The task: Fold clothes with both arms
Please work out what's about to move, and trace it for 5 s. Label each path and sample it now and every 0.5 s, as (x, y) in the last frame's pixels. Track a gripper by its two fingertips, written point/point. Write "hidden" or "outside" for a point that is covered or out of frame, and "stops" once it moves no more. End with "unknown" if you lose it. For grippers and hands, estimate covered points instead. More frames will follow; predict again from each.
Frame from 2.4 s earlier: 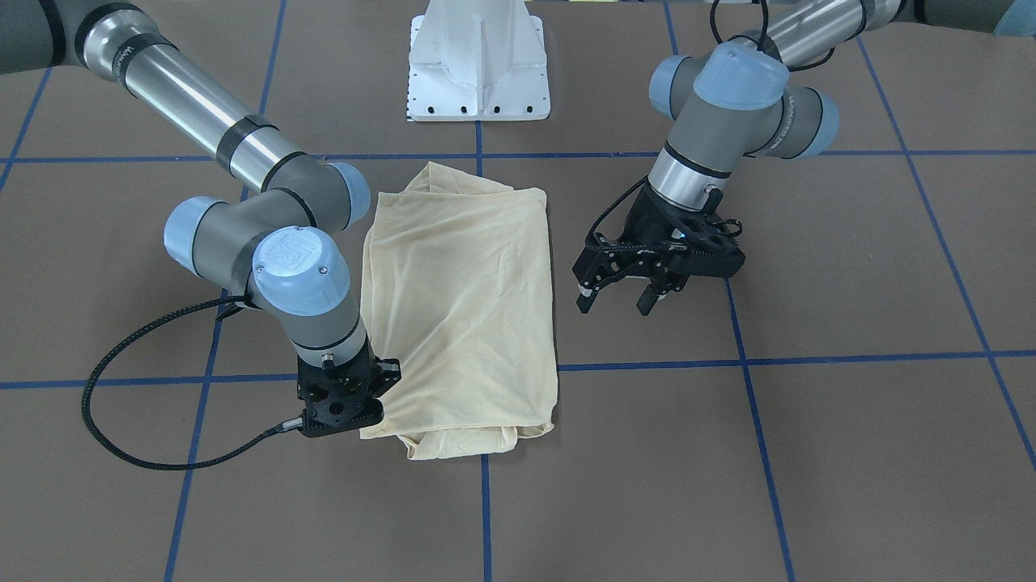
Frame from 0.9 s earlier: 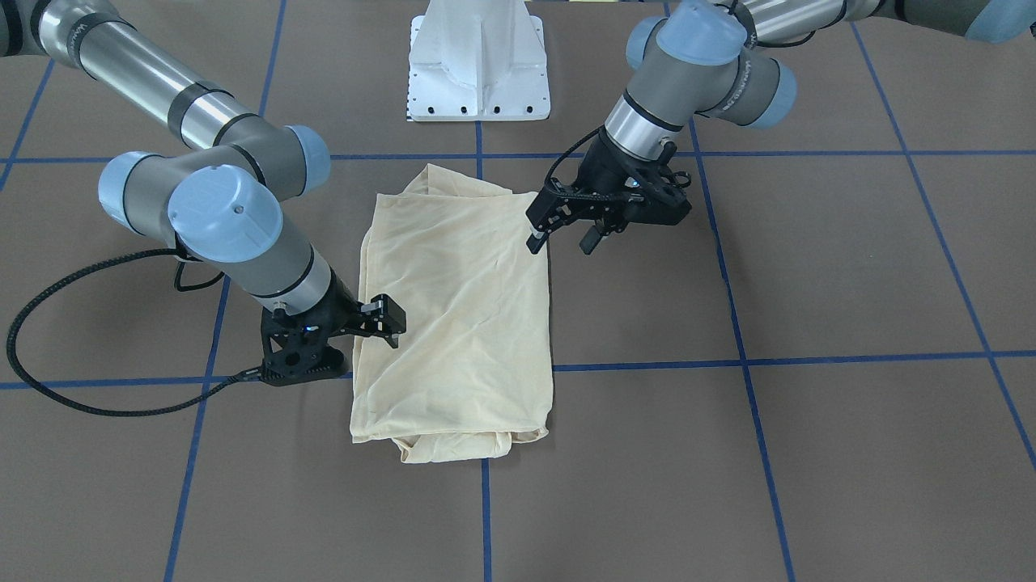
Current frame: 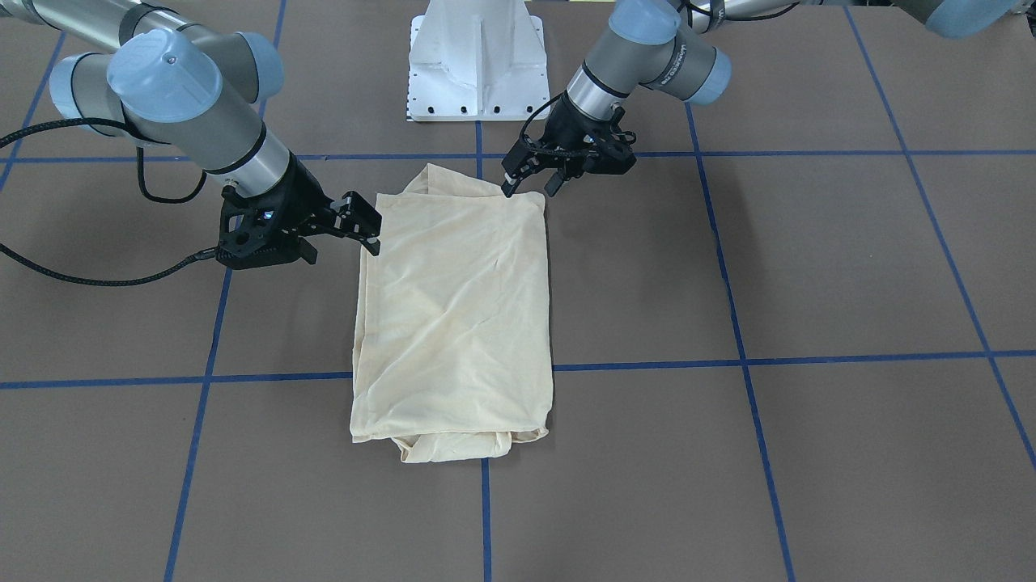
robot's left gripper: (545, 196)/(505, 195) (548, 201)/(509, 204) (544, 195)/(506, 198) (536, 199)/(511, 201) (536, 201)/(513, 203) (527, 206)/(526, 206) stops
robot's right gripper: (376, 253)/(318, 261) (378, 252)/(320, 260) (378, 252)/(320, 260) (378, 253)/(320, 261) (378, 254)/(320, 261) (378, 252)/(321, 259) (405, 228)/(352, 227) (425, 189)/(375, 179) (427, 188)/(379, 176) (432, 202)/(385, 189) (432, 203)/(385, 189)

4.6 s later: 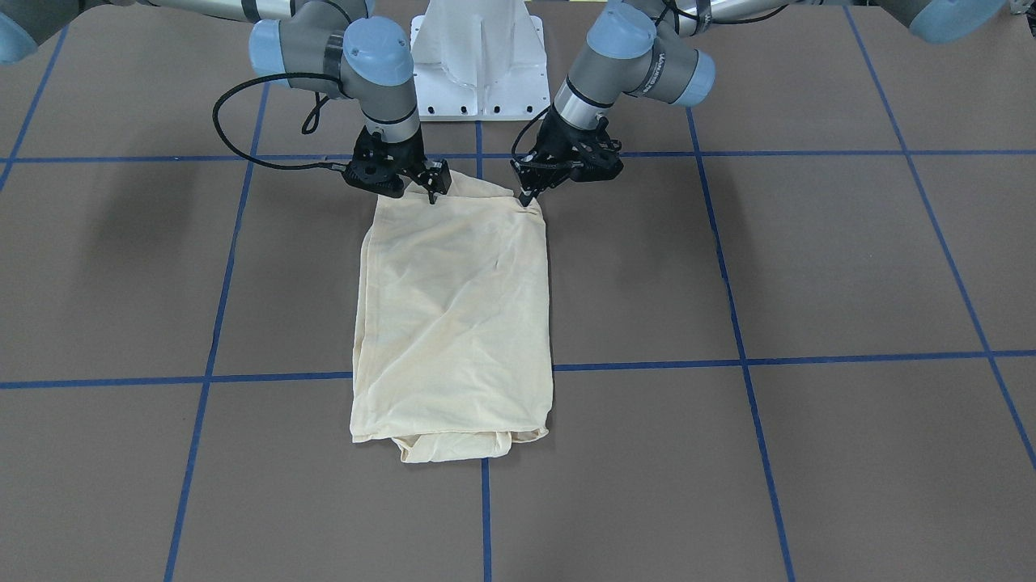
cream folded garment: (455, 315) (454, 316) (454, 316) (453, 317) (454, 305) (457, 289) (461, 268) (465, 268) (469, 290) (473, 312) (474, 319)
robot's left gripper: (523, 205)/(522, 205) (523, 205)/(522, 205) (523, 205)/(522, 205) (523, 205)/(523, 205) (521, 197)/(520, 197) (510, 147)/(509, 147) (505, 121)/(504, 121) (522, 140)/(521, 140) (544, 219)/(543, 219) (548, 286)/(547, 286) (551, 300)/(550, 301)
robot's right gripper: (433, 203)/(385, 189) (432, 203)/(386, 190) (424, 202)/(398, 195) (414, 202)/(412, 202) (416, 190)/(414, 190) (408, 166)/(407, 166) (403, 149)/(402, 149) (389, 190)/(387, 190) (402, 258)/(400, 257) (414, 334)/(412, 333) (431, 358)/(429, 357)

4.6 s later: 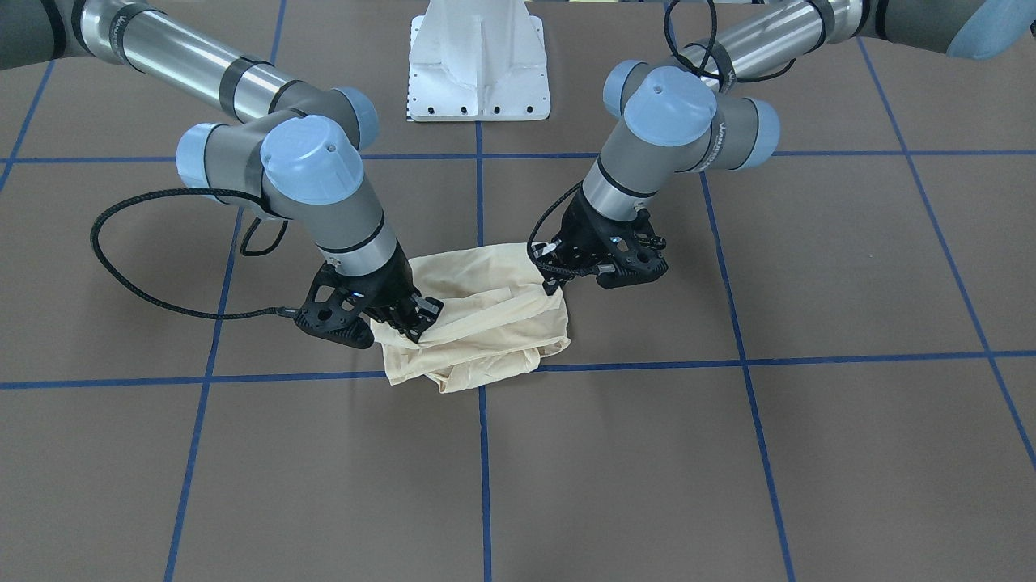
robot's left gripper: (549, 293)/(548, 293) (551, 300)/(550, 300) (567, 300)/(545, 304) (625, 291)/(575, 297) (660, 272)/(608, 277) (672, 269)/(620, 274) (676, 270)/(624, 275) (678, 269)/(626, 275) (680, 269)/(628, 276) (685, 271)/(633, 278) (687, 272)/(636, 280)
robot's right gripper: (416, 342)/(414, 341) (433, 359)/(431, 359) (443, 364)/(420, 358) (466, 349)/(409, 337) (498, 309)/(441, 306) (496, 305)/(440, 311) (507, 326)/(450, 332) (516, 370)/(457, 378) (536, 392)/(473, 400) (545, 370)/(484, 380) (544, 362)/(486, 371)

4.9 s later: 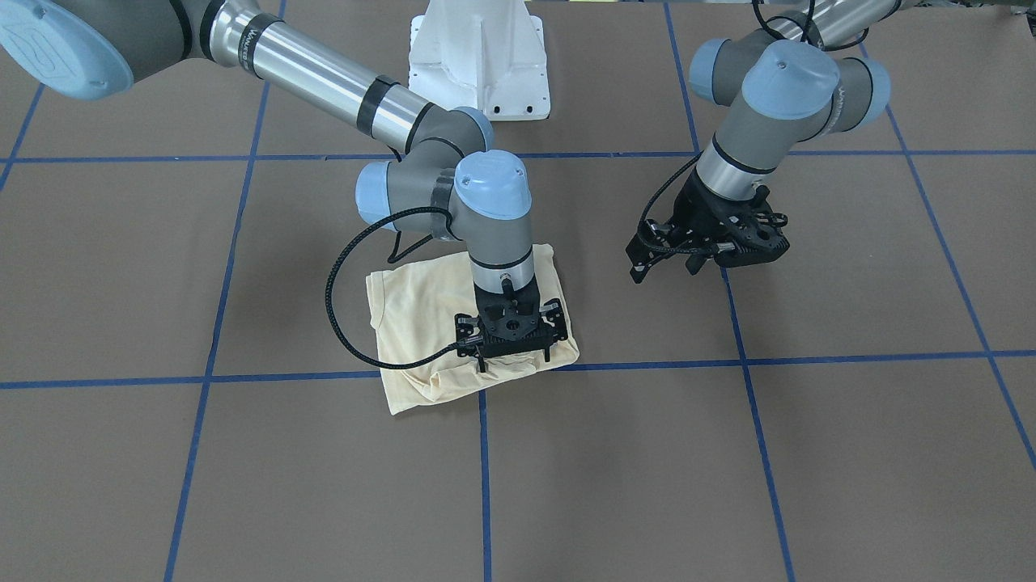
robot's left gripper: (687, 272)/(636, 279) (687, 273)/(636, 280) (690, 274)/(639, 282) (702, 281)/(650, 288) (708, 283)/(655, 290) (708, 283)/(656, 290) (709, 283)/(656, 290) (711, 286)/(658, 293) (722, 292)/(669, 299) (789, 306)/(729, 305) (913, 309)/(846, 303)
robot's right gripper: (545, 362)/(486, 372) (540, 367)/(482, 376) (554, 377)/(495, 388) (573, 380)/(512, 393) (543, 348)/(482, 359) (510, 352)/(451, 363) (514, 381)/(456, 395) (534, 398)/(475, 414) (543, 397)/(481, 413) (469, 378)/(400, 389) (305, 360)/(225, 375)

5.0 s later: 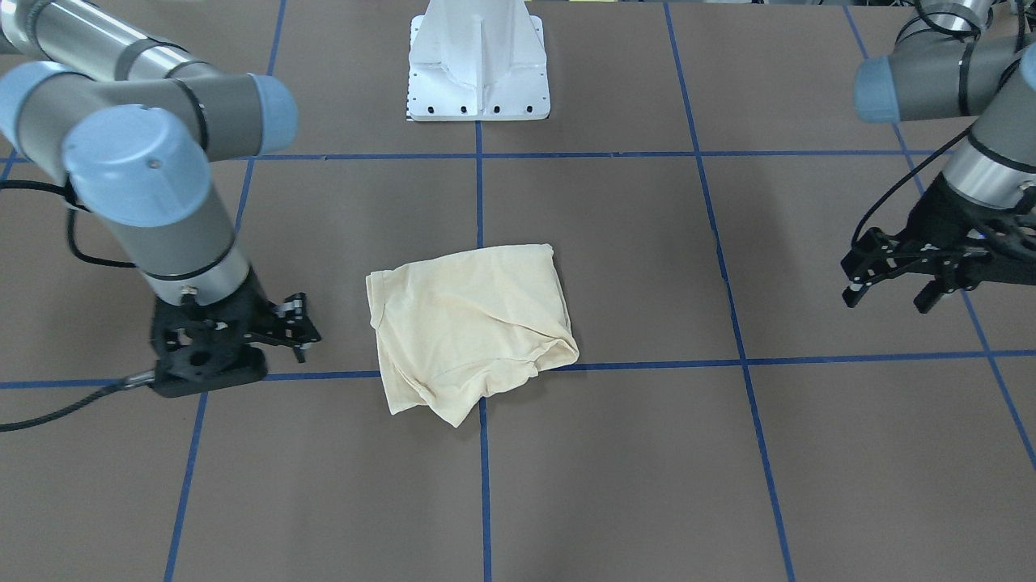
robot's left gripper: (917, 309)/(850, 303) outside/(972, 296) outside/(1010, 294) outside/(1031, 284) outside outside outside outside stops
robot's right gripper: (300, 359)/(219, 374) (99, 331)/(5, 352) (8, 325)/outside outside outside outside outside outside outside outside outside

